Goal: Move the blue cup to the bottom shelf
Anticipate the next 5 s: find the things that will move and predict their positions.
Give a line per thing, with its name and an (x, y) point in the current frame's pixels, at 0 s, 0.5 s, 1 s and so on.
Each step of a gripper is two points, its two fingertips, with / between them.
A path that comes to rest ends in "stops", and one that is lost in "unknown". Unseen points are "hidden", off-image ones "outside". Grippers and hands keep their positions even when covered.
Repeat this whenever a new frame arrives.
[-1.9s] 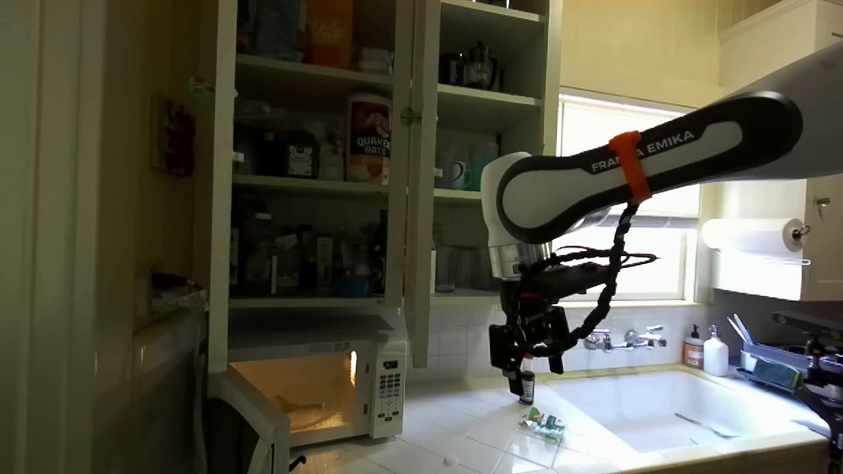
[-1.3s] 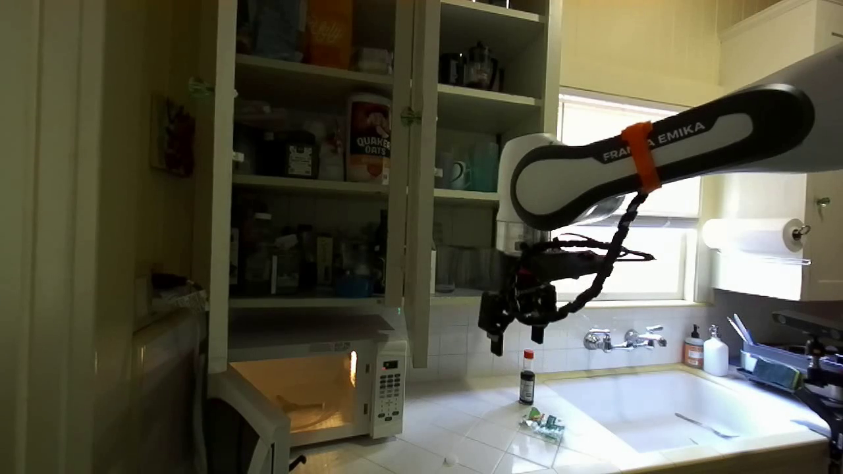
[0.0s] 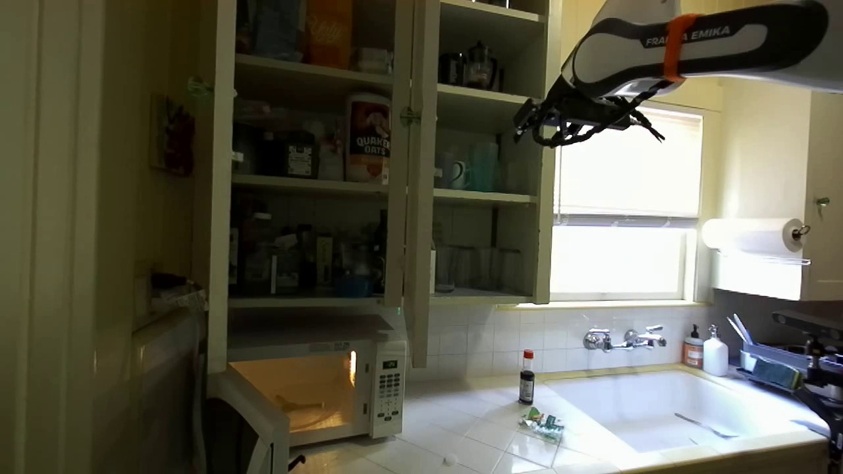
gripper: (550, 145)/(517, 142) (537, 148)/(506, 144) (525, 131)/(495, 125) (516, 146)/(486, 142) (518, 150)/(488, 145) (523, 168)/(494, 167) (509, 174)/(481, 175) (505, 177)/(478, 178) (501, 180)/(473, 181) (495, 183)/(469, 183) (488, 184)/(466, 184)

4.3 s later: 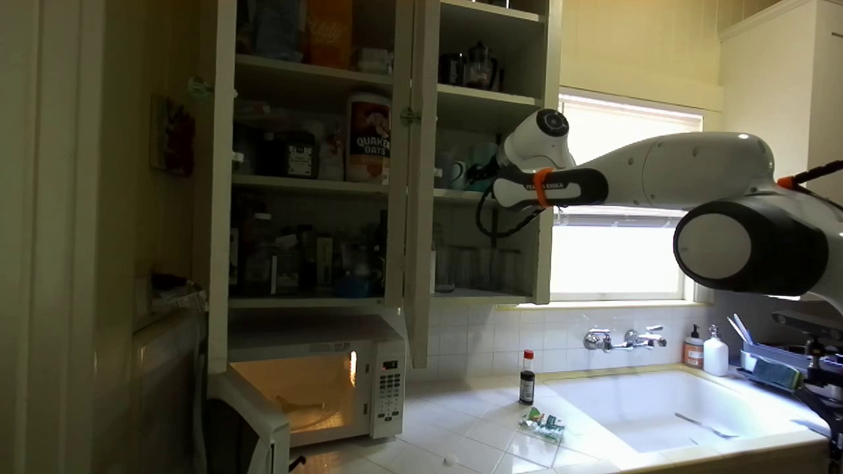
blue-green plastic cup: (483, 167) (482, 167) (482, 160) (491, 151) (504, 159) (516, 177) (521, 210) (518, 236) (512, 245) hidden hidden
gripper: (499, 181)/(472, 182) (488, 184)/(467, 184) (492, 179)/(471, 180) (496, 164)/(474, 162) (517, 174)/(493, 171) (533, 189)/(508, 189) (535, 234)/(508, 233) (534, 258)/(507, 256) (528, 264)/(501, 261) (530, 260)/(504, 259) (515, 287)/(490, 287)

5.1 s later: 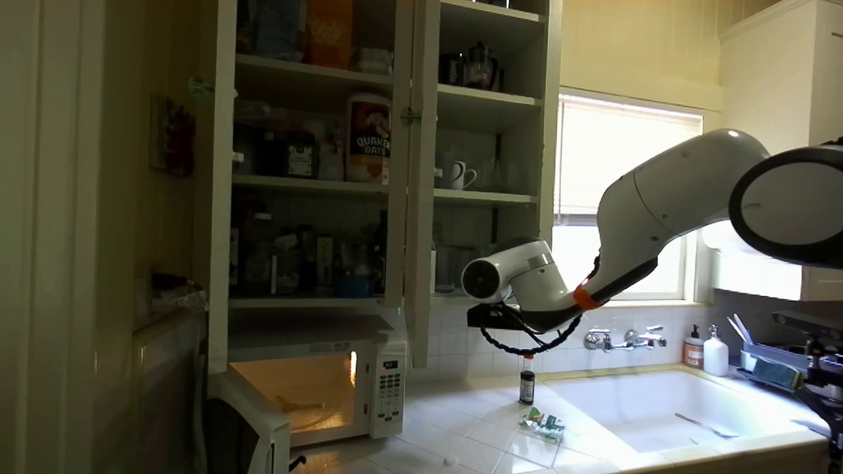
gripper: (513, 285)/(488, 285) (509, 283)/(484, 282) (506, 279)/(481, 280) (505, 281)/(480, 282) (505, 281)/(480, 282) (504, 281)/(480, 283) (502, 275)/(478, 275) (499, 274)/(476, 275) (498, 278)/(475, 279) (493, 283)/(470, 284) (494, 282)/(465, 283)

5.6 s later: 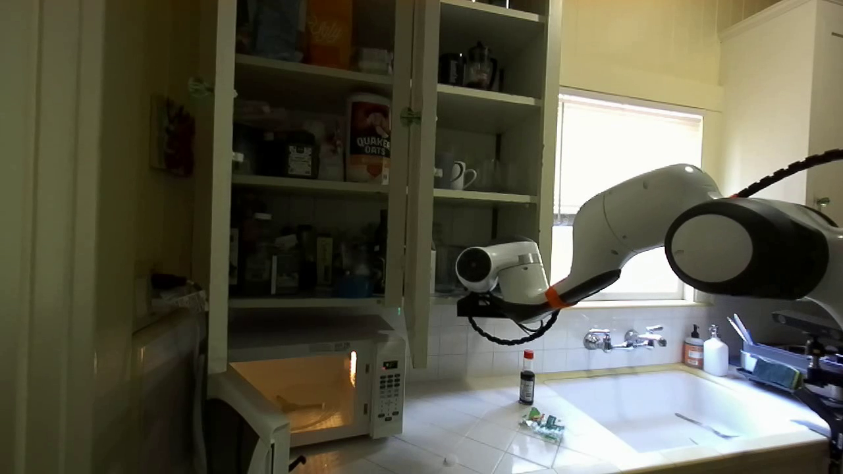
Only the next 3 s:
gripper: (499, 282)/(470, 282) (506, 289)/(475, 289) (515, 293)/(483, 292) (526, 286)/(494, 282) (521, 280)/(490, 277) (512, 281)/(482, 279) (510, 282)/(478, 283)

